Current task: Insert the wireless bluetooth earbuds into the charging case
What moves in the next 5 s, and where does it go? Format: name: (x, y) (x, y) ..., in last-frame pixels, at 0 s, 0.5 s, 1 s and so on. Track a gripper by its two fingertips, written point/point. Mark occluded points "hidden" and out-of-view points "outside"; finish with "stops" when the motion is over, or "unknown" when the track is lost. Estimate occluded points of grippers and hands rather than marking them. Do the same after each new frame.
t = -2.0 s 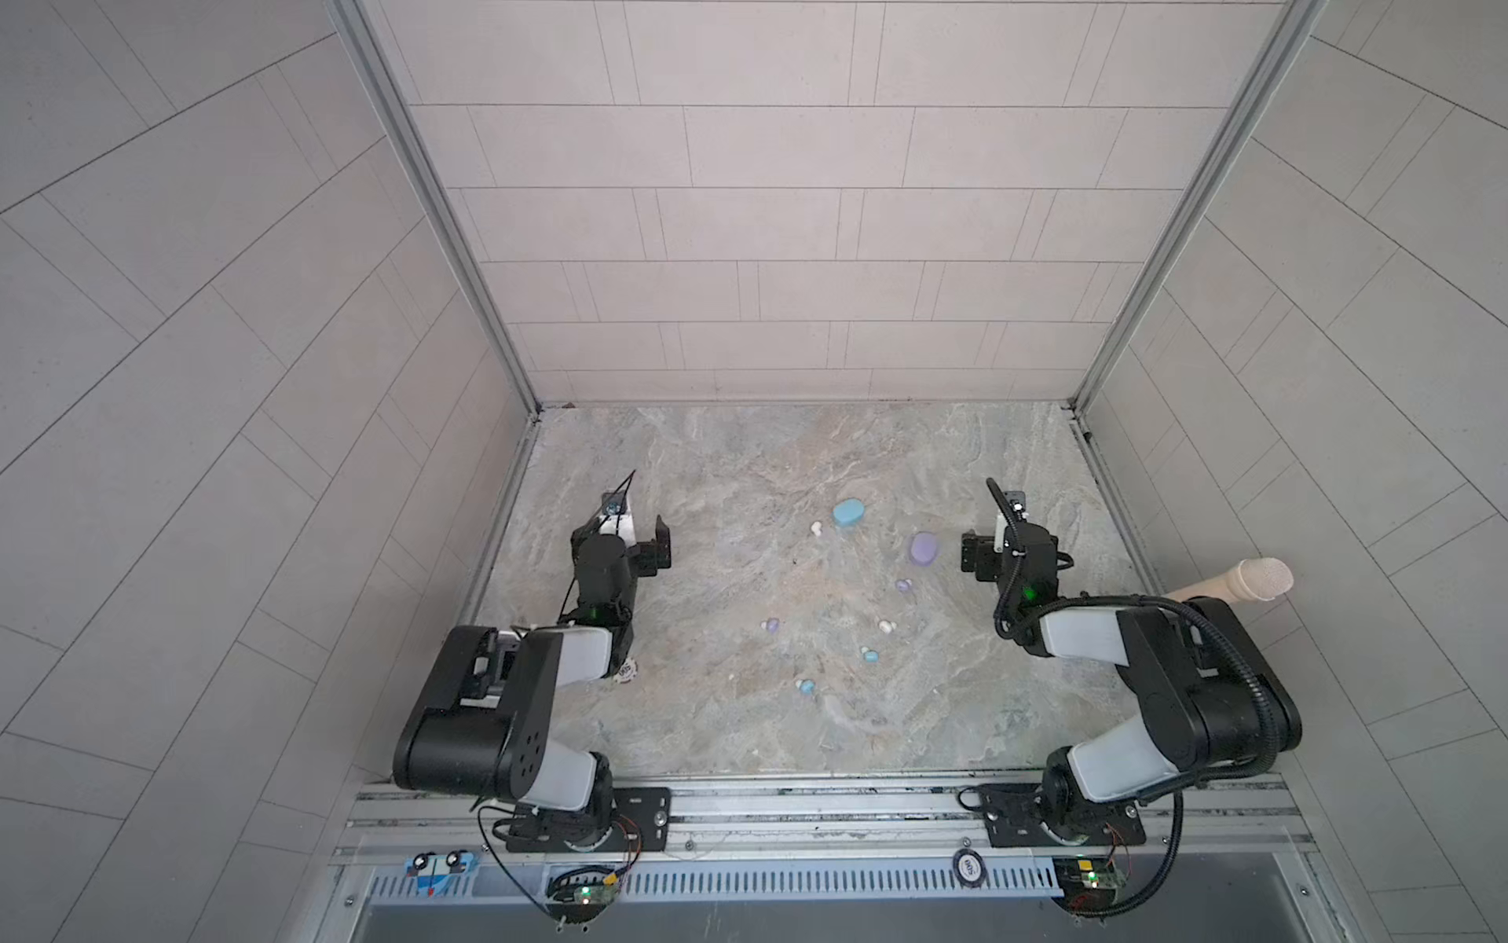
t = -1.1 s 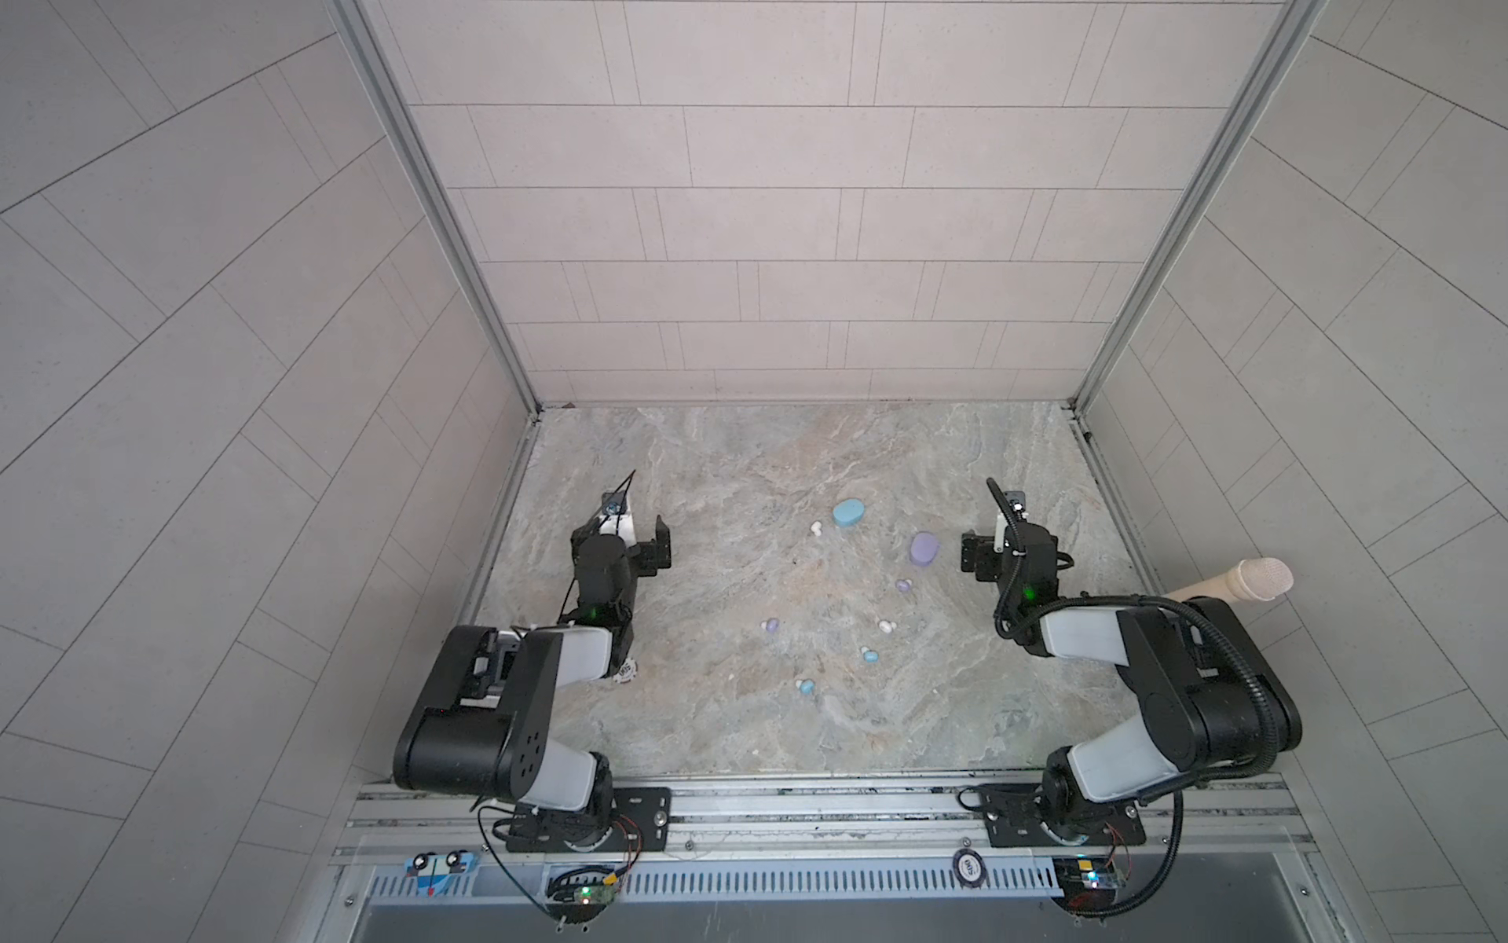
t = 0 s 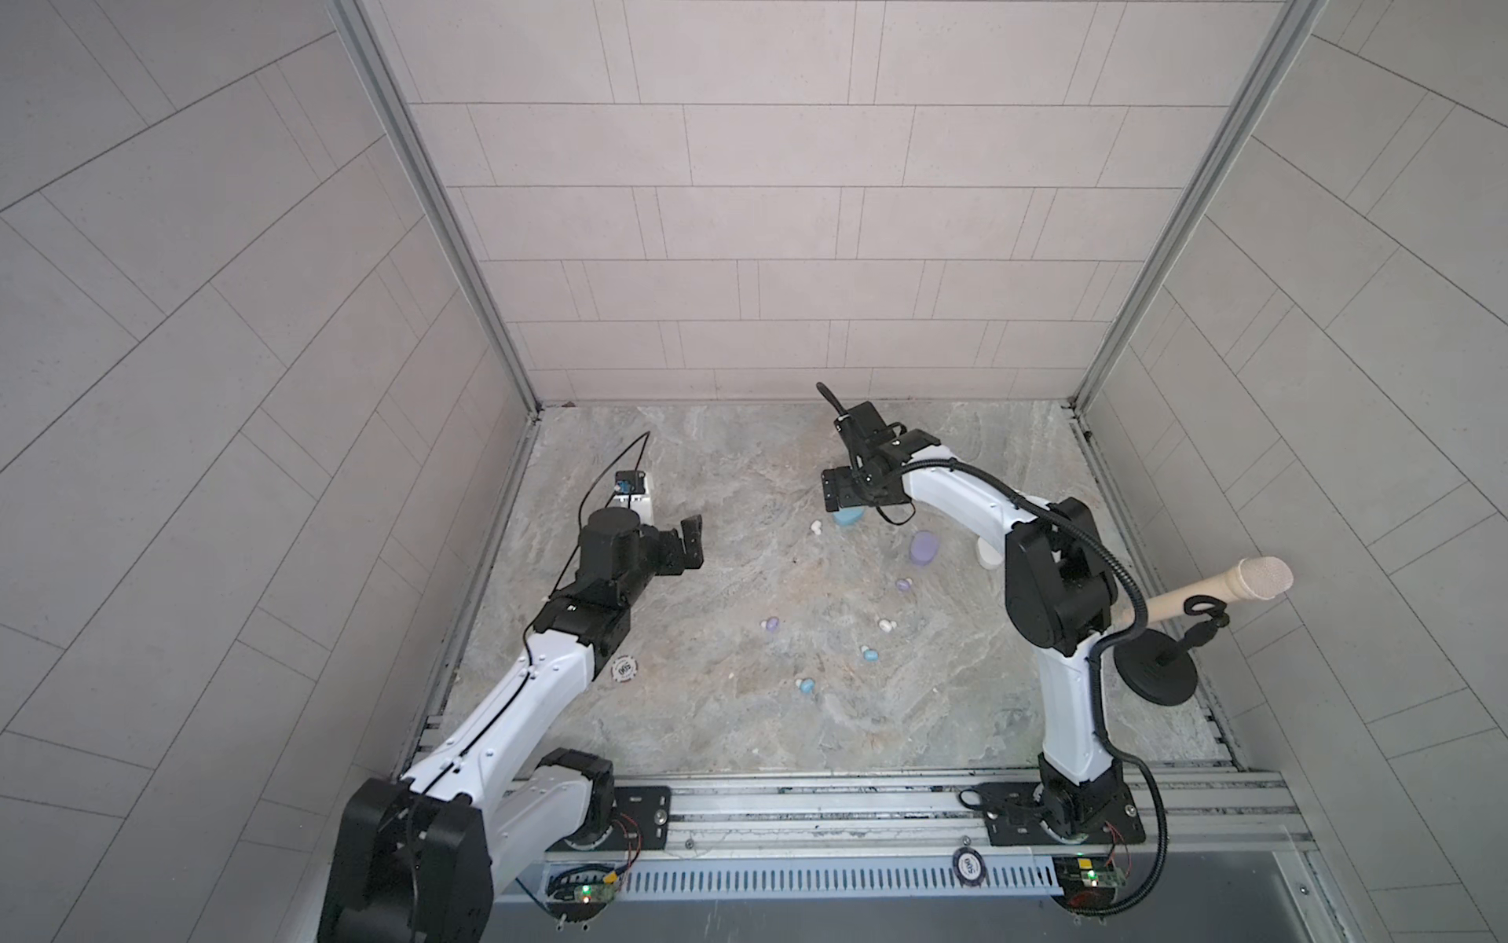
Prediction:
blue charging case: (848, 512) (848, 512) hidden hidden hidden (874, 500) stops
left gripper: (686, 519)/(700, 514) (686, 519)/(700, 516) (686, 521)/(700, 519) (686, 521)/(700, 519) (686, 522)/(700, 520) (686, 523)/(701, 521) (686, 525)/(702, 521) (686, 526)/(702, 522) (686, 526)/(702, 523) (691, 529)/(708, 525) (734, 549)/(751, 544)
right gripper: (825, 476)/(848, 474) (818, 495)/(844, 490) (832, 516)/(860, 509) (850, 513)/(879, 506) (859, 503)/(889, 496) (854, 495)/(888, 486) (853, 500)/(889, 489) (856, 504)/(890, 493) stops

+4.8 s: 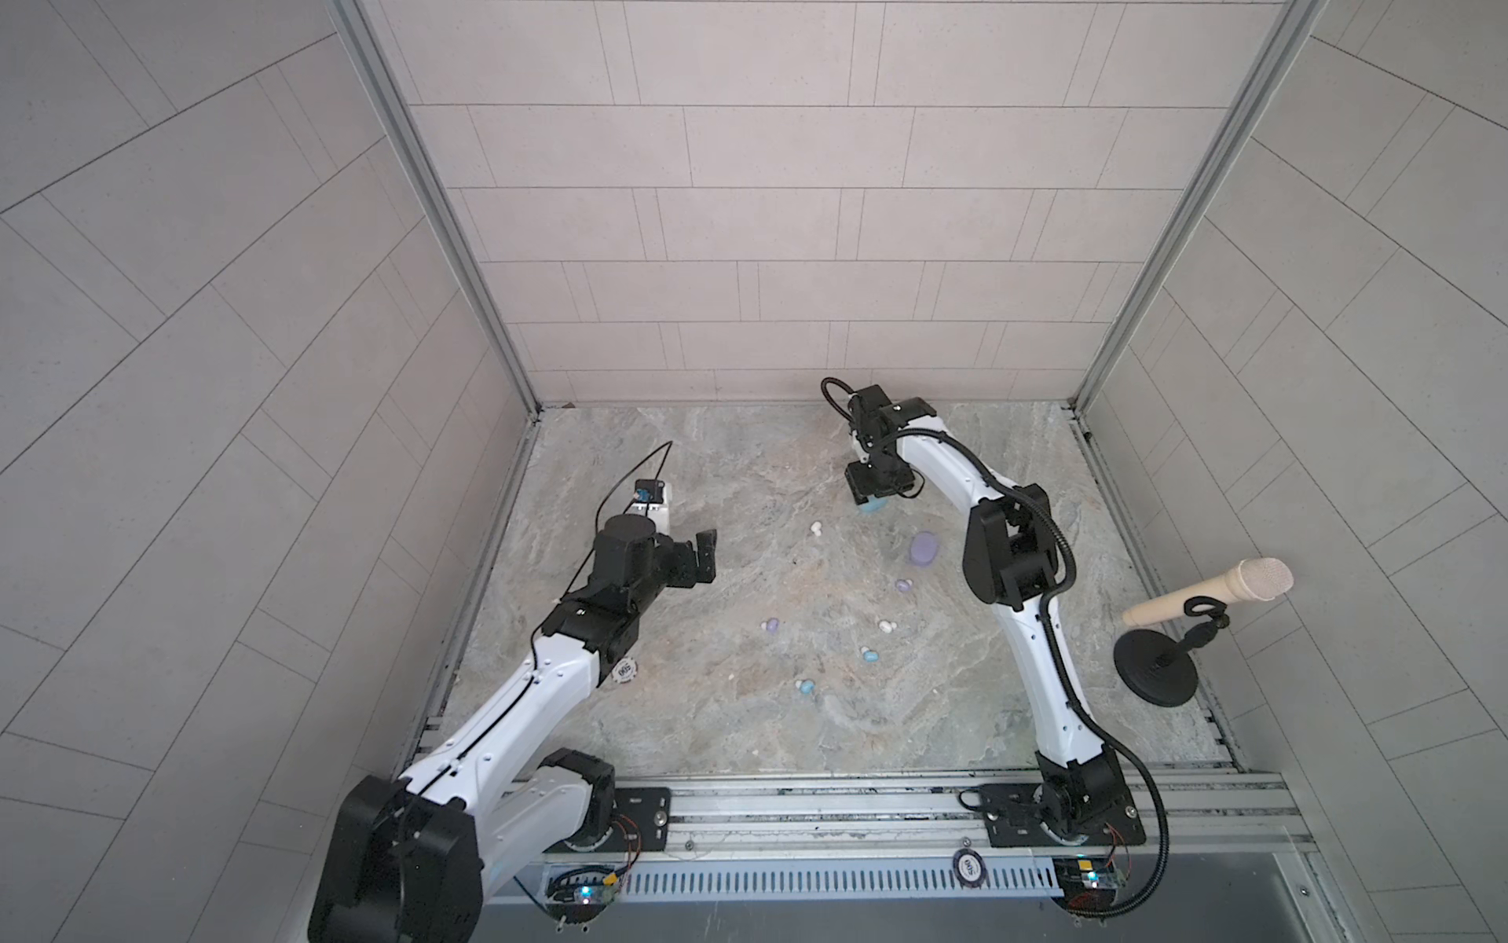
blue charging case: (874, 500) (893, 516) hidden (886, 611) (880, 615) stops
left gripper: (700, 533)/(716, 528) (785, 573)/(803, 568) (841, 611)/(872, 613) (861, 614)/(892, 631) (871, 615)/(901, 642) (873, 614)/(901, 641) (876, 611)/(902, 638) (878, 609)/(904, 637) (879, 607)/(905, 637) stops
right gripper: (858, 502)/(888, 493) (877, 514)/(905, 507) (888, 561)/(905, 554) (883, 590)/(898, 584) (877, 608)/(893, 601) (873, 614)/(889, 605) (870, 616)/(886, 607) (866, 617)/(882, 608) (871, 617)/(885, 606) stops

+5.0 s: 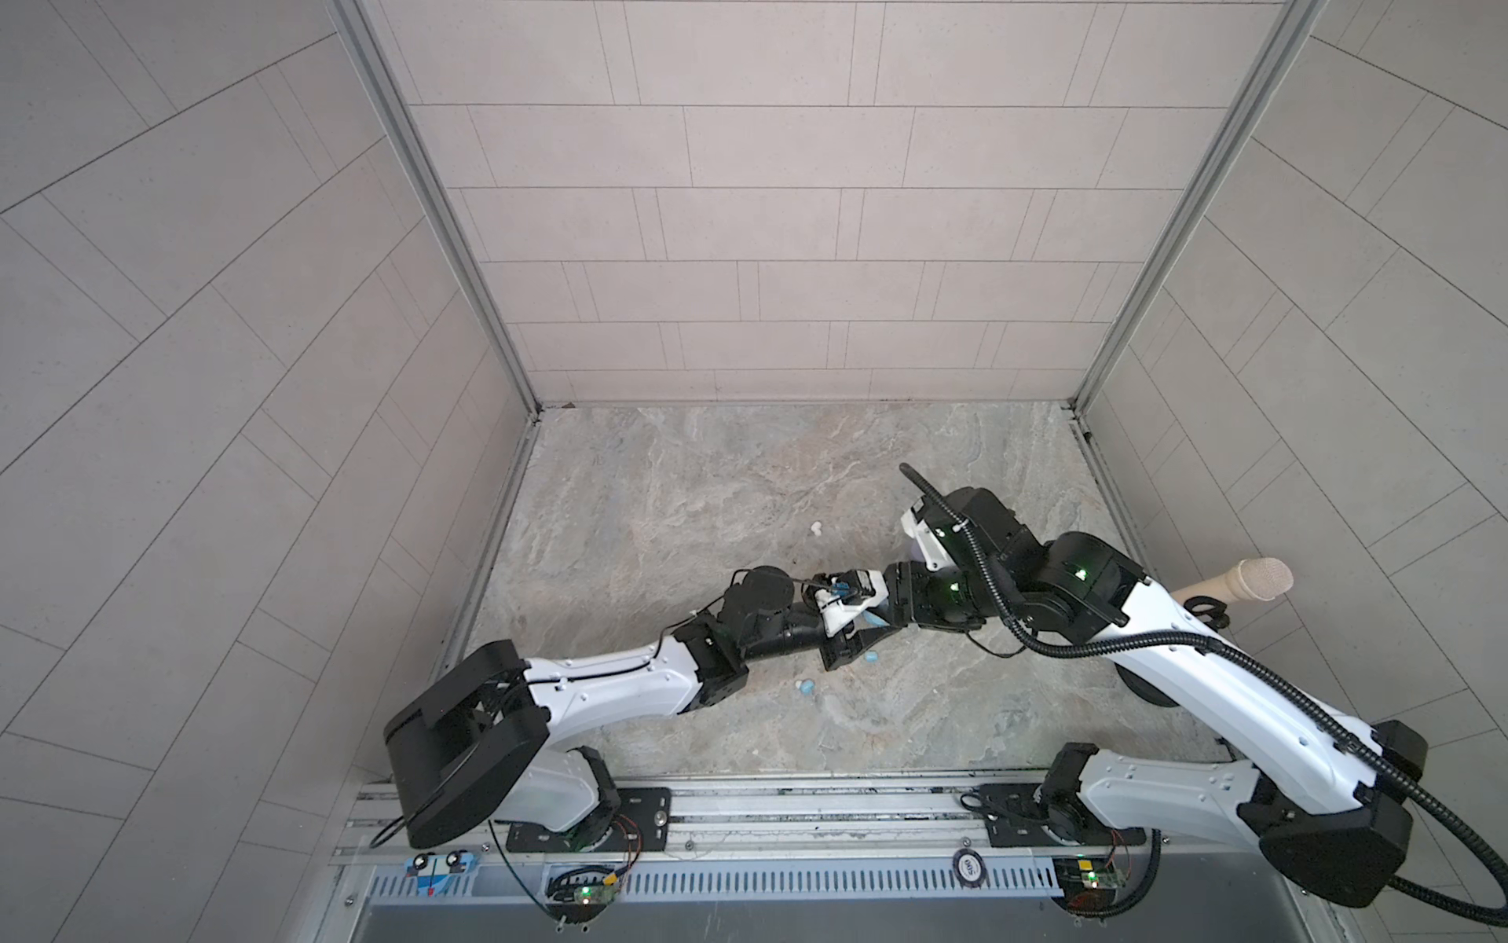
blue charging case: (874, 618) (874, 616) (876, 615) (875, 622) (868, 621) (865, 619) (862, 621) (861, 620) (848, 608) (814, 584) (793, 568)
left gripper: (888, 608)/(902, 625) (890, 608)/(902, 623) (891, 607)/(902, 622) (889, 623)/(898, 639) (884, 631)/(890, 646) (881, 631)/(887, 646) (878, 633)/(884, 648) (877, 636)/(881, 651) (862, 625)/(870, 641) (833, 600)/(840, 614) (814, 582)/(821, 595)
right gripper: (879, 615)/(891, 604) (879, 615)/(891, 604) (880, 605)/(898, 595) (895, 597)/(915, 587) (888, 626)/(915, 616) (868, 643)/(901, 632) (868, 627)/(895, 620) (875, 608)/(898, 602) (886, 585)/(909, 580) (881, 632)/(903, 627) (846, 654)/(872, 649)

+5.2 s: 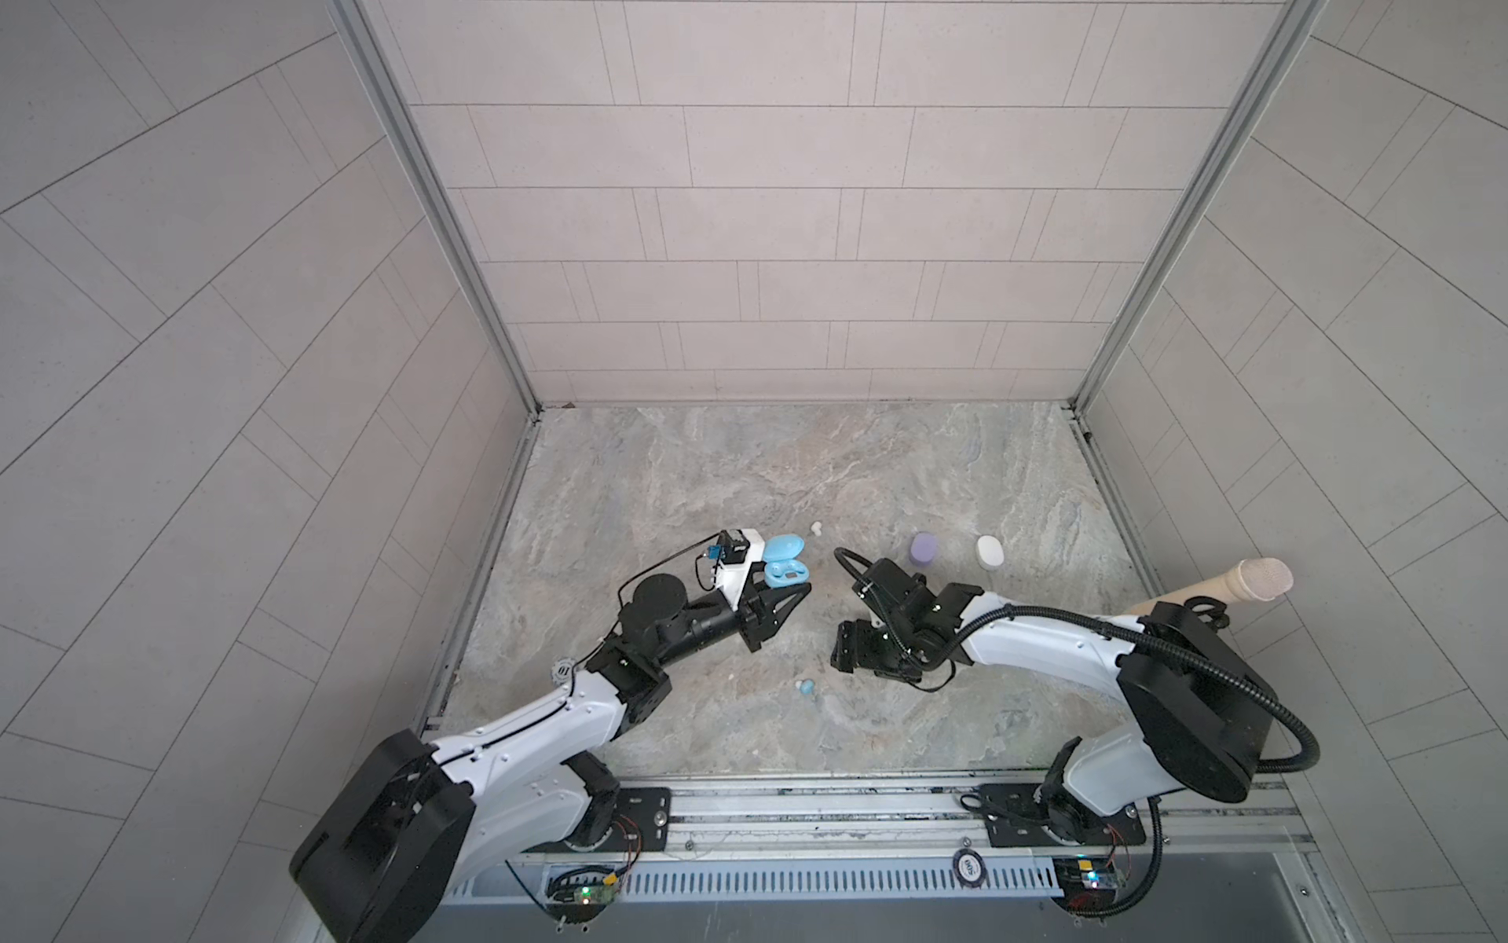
right gripper: (832, 662)/(860, 658) (832, 653)/(860, 651) (836, 648)/(862, 646) (829, 646)/(853, 644) (796, 637)/(820, 634) (800, 647)/(824, 645) (804, 658)/(828, 656) (811, 654)/(837, 651) (821, 651)/(842, 648) (832, 651)/(844, 648) (834, 651)/(842, 648)

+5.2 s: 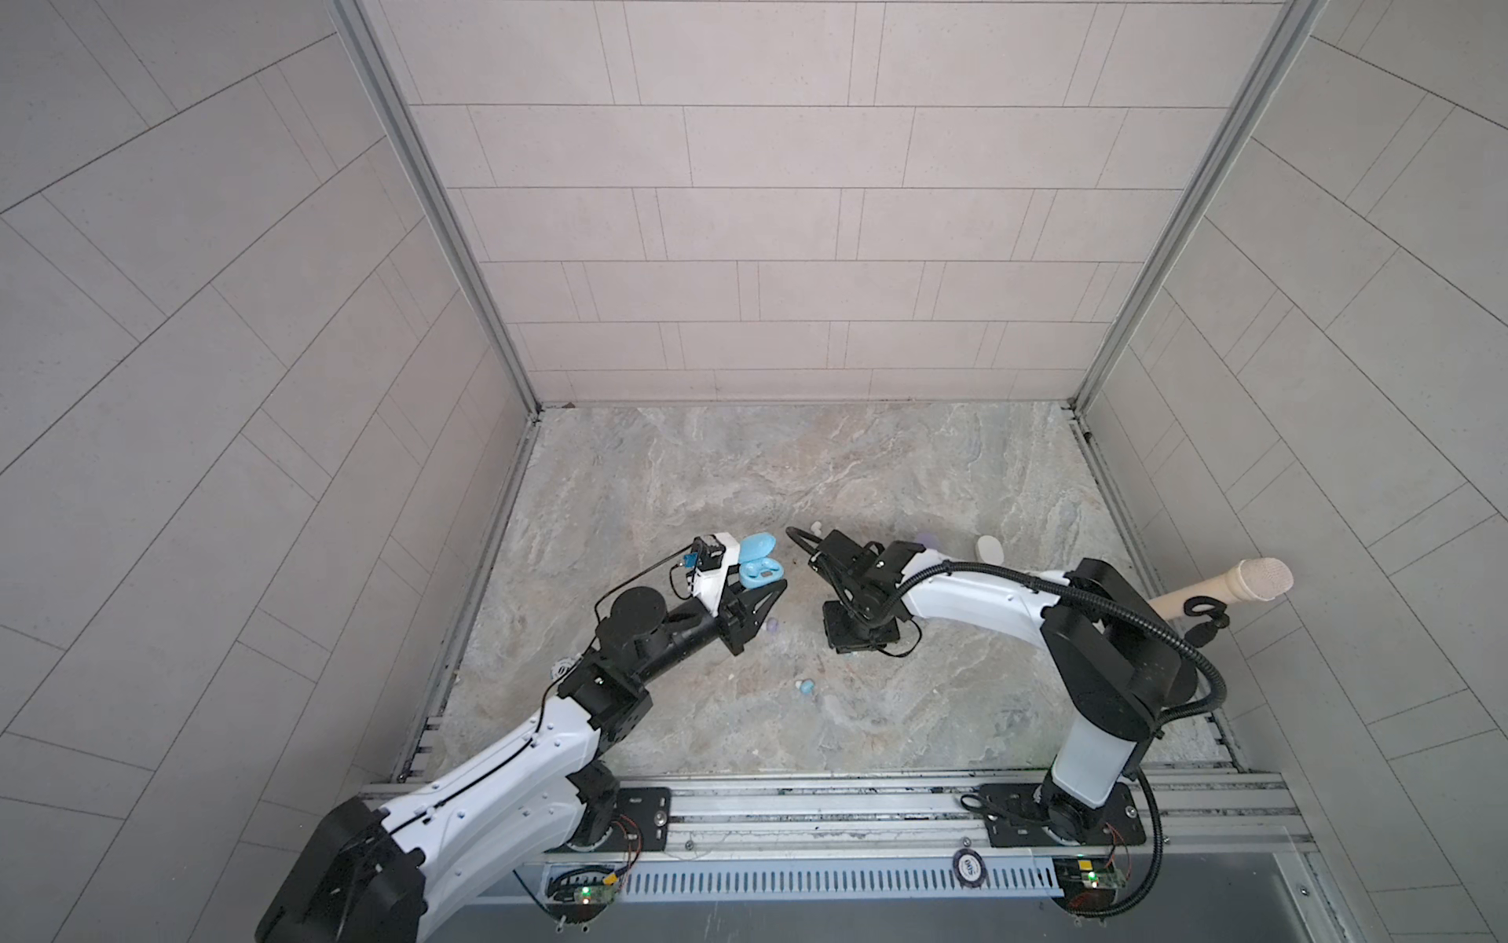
blue charging case: (759, 559) (758, 562) (756, 563) (756, 563) (756, 563) (769, 562) (785, 561) (824, 556) (863, 550) (886, 547) (887, 546)
left gripper: (780, 571)/(789, 582) (779, 574)/(786, 585) (778, 575)/(785, 587) (778, 575)/(785, 587) (778, 575)/(785, 587) (790, 576)/(797, 588) (806, 578)/(813, 589) (842, 574)/(849, 588) (878, 570)/(885, 586) (900, 568)/(908, 584) (901, 567)/(908, 584)
right gripper: (834, 651)/(841, 648) (832, 650)/(839, 647) (832, 653)/(839, 651) (833, 654)/(840, 652) (834, 655)/(841, 653) (853, 625)/(860, 622) (877, 587)/(884, 582) (886, 571)/(891, 565) (895, 554)/(898, 548) stops

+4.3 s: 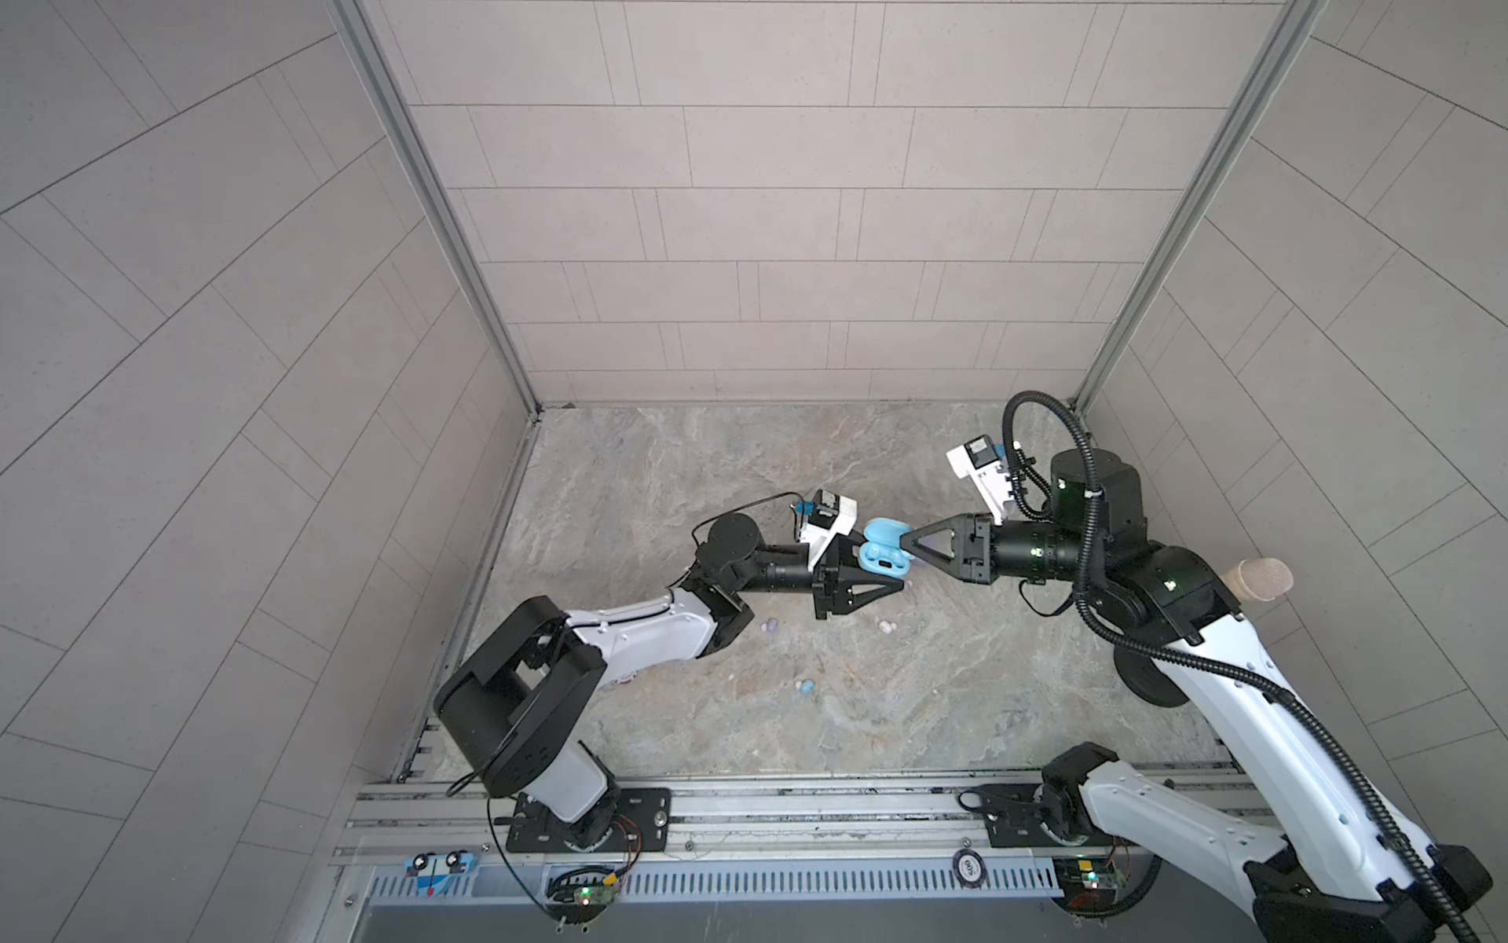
blue charging case: (886, 547) (887, 546) (888, 545) (888, 545) (883, 550) (846, 533) (792, 490) (770, 464) (756, 455) stops
blue earbud: (900, 547) (897, 551) (894, 555) (891, 559) (887, 562) (853, 545) (801, 502) (780, 476) (766, 467) stops
left gripper: (900, 568)/(907, 585) (901, 567)/(908, 584) (902, 567)/(909, 583) (902, 566)/(909, 582) (899, 571)/(906, 587) (864, 554)/(871, 568) (813, 507)/(820, 519) (792, 481)/(799, 493) (780, 472)/(787, 483) stops
right gripper: (900, 545)/(902, 538) (896, 548)/(900, 541) (892, 551)/(898, 545) (888, 554)/(895, 549) (885, 556)/(894, 549) (885, 609)/(900, 599) (860, 700)/(881, 691) (820, 698)/(836, 684) (796, 693)/(813, 679) (794, 686)/(811, 677) (784, 673)/(802, 663)

